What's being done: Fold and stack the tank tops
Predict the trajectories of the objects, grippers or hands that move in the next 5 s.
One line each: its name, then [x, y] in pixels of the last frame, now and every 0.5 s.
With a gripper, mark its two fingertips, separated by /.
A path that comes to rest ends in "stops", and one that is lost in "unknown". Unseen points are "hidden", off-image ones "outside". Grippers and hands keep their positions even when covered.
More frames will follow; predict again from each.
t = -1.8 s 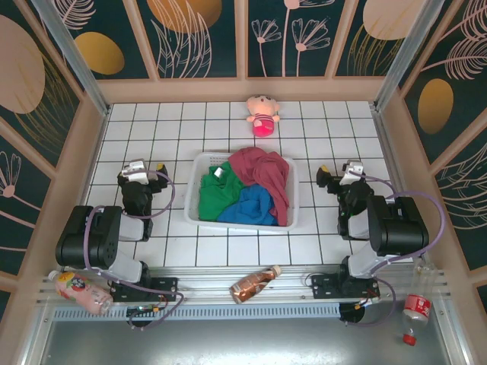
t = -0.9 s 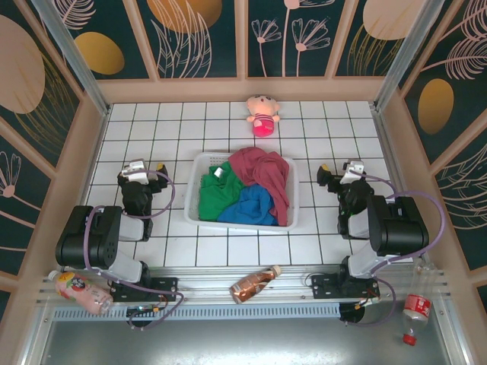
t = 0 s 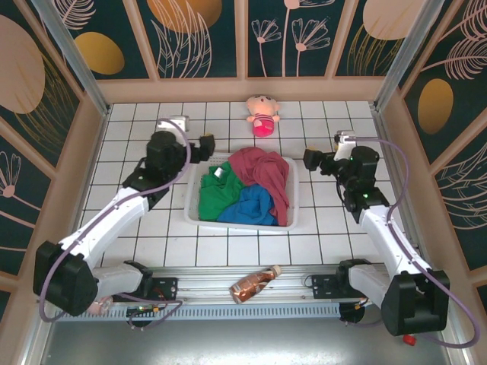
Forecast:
dark red tank top: [265, 175] [265, 175] [266, 172] [264, 158] [250, 116] [226, 120] [238, 160] [246, 179] [262, 195] [263, 193] [264, 191]
white plastic basket: [241, 192] [241, 192] [241, 192] [244, 191] [264, 189] [304, 182] [334, 157] [354, 133] [354, 125] stops
green tank top: [227, 189] [227, 189] [227, 189] [230, 188] [251, 182] [295, 170] [338, 147] [357, 125] [355, 116] stops
blue tank top: [251, 208] [251, 208] [251, 208] [254, 207] [274, 204] [307, 198] [332, 171] [348, 146] [347, 137] stops
robot's left gripper: [180, 133]/[208, 135] [243, 152]/[268, 156] [264, 170]/[265, 170] [259, 135]/[261, 135] [237, 84]/[240, 84] [216, 90]/[219, 90] [231, 137]/[234, 137] [245, 160]/[247, 160] [262, 174]/[263, 174] [264, 164]/[278, 164] [220, 169]/[238, 168]
robot's right gripper: [309, 149]/[334, 147] [294, 179]/[317, 180] [288, 188]/[305, 191] [292, 188]/[295, 189] [315, 191]/[319, 192] [349, 199]/[352, 202] [366, 188]/[366, 191] [376, 163]/[376, 167] [373, 149]/[374, 159] [350, 152]/[357, 170] [279, 190]/[296, 195]

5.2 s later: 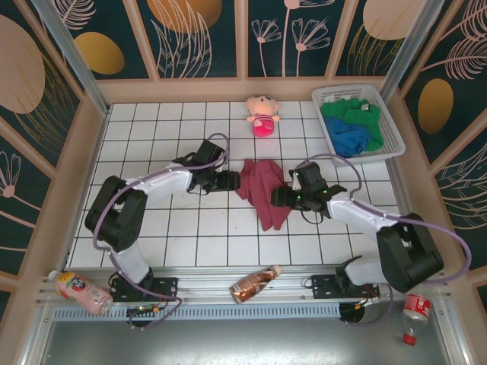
dark red tank top: [264, 190] [264, 189] [268, 170] [240, 128] [248, 189] [250, 194] [245, 194] [245, 194] [243, 193] [251, 192] [259, 192]
robot's left gripper: [222, 186]/[237, 184] [240, 171]/[246, 171] [230, 150]/[231, 150] [183, 88]/[184, 88] [196, 157]/[197, 157] [203, 166]/[216, 165] [243, 205]/[256, 203] [259, 229]/[270, 226] [264, 233]/[271, 231] [271, 230]/[272, 229] [257, 187]/[258, 187]
robot's right gripper: [274, 198]/[289, 201] [279, 202]/[279, 202] [290, 170]/[290, 170] [290, 133]/[290, 133] [277, 196]/[277, 196] [284, 203]/[289, 205] [278, 214]/[287, 212] [283, 227]/[290, 226] [288, 220]/[288, 220] [287, 220]/[287, 220] [298, 190]/[298, 190]

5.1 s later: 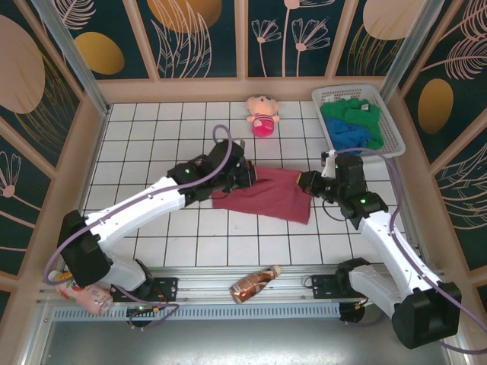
dark red tank top: [261, 192] [266, 160] [247, 185] [244, 189] [244, 189] [244, 189] [244, 182] [225, 127] [213, 104] [198, 93] [198, 125]
robot's left gripper: [251, 173]/[252, 173] [251, 115]/[251, 115] [201, 179]/[202, 179] [193, 198]/[193, 198] [194, 194]/[194, 194] [194, 190]/[195, 190] [195, 170]/[195, 170] [164, 82]/[165, 82] [122, 68]/[123, 68] [118, 56]/[119, 56] [126, 92]/[127, 91]
robot's right gripper: [299, 179]/[300, 179] [303, 133]/[303, 133] [276, 209]/[280, 209] [277, 195]/[288, 197] [261, 183]/[271, 183] [254, 181]/[262, 180] [267, 168]/[267, 168] [297, 83]/[297, 83] [298, 50]/[298, 49] [262, 33]/[262, 33] [263, 74]/[263, 74]

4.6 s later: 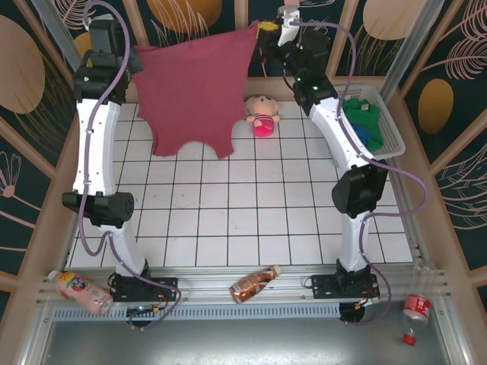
dark red tank top: [195, 91] [199, 134] [212, 171] [226, 187] [234, 194] [234, 195] [235, 196] [237, 190] [234, 186] stops
robot's left gripper: [116, 55]/[117, 55] [136, 123]/[136, 123] [178, 222]/[178, 222] [189, 237]/[195, 234] [192, 205]/[208, 202] [186, 176]/[201, 177] [182, 200]/[197, 199] [194, 220]/[209, 216] [184, 212]/[200, 207] [190, 229]/[202, 222] [193, 228]/[201, 224]
robot's right gripper: [260, 25]/[260, 25] [265, 103]/[265, 103] [279, 196]/[279, 195] [294, 196]/[294, 196] [315, 195]/[325, 187] [273, 190]/[286, 188] [268, 192]/[281, 191] [266, 160]/[278, 156] [281, 164]/[295, 161] [271, 224]/[285, 222] [276, 238]/[288, 235]

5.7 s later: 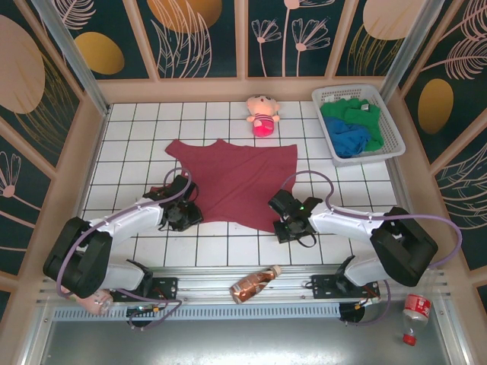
robot's left gripper: [192, 223]/[199, 220] [195, 219]/[195, 219] [191, 220]/[192, 220] [199, 201]/[201, 200] [200, 191]/[202, 190] [194, 192]/[208, 190] [163, 206]/[180, 201] [148, 215]/[163, 210] [147, 200]/[156, 198] [146, 189]/[152, 188] [140, 181]/[155, 180]
robot's right gripper: [282, 236]/[285, 235] [283, 236]/[284, 236] [284, 229]/[284, 229] [289, 212]/[289, 212] [288, 203]/[289, 203] [286, 199]/[293, 199] [287, 196]/[298, 196] [285, 185]/[298, 185] [283, 194]/[294, 193] [283, 206]/[294, 206] [284, 208]/[293, 207]

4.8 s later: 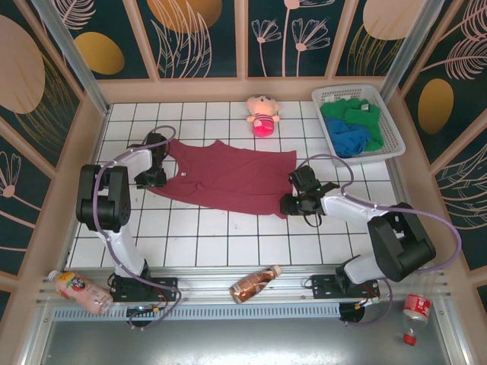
dark red tank top: [230, 178] [229, 177] [230, 179] [232, 181] [233, 181] [232, 186] [231, 199] [231, 207] stops
robot's left gripper: [143, 187]/[153, 186] [139, 177]/[156, 177] [152, 183]/[168, 180] [174, 193]/[188, 190] [171, 191]/[186, 189] [178, 183]/[192, 181] [174, 208]/[188, 205] [180, 171]/[194, 167] [207, 165]/[218, 164] [212, 166]/[219, 165] [215, 165]/[218, 164]
robot's right gripper: [284, 208]/[294, 208] [275, 212]/[281, 210] [277, 216]/[282, 216] [287, 220]/[296, 220] [286, 203]/[297, 203] [272, 204]/[282, 204] [280, 222]/[290, 221] [293, 187]/[306, 188] [290, 177]/[302, 178] [291, 178]/[302, 179] [293, 175]/[300, 176]

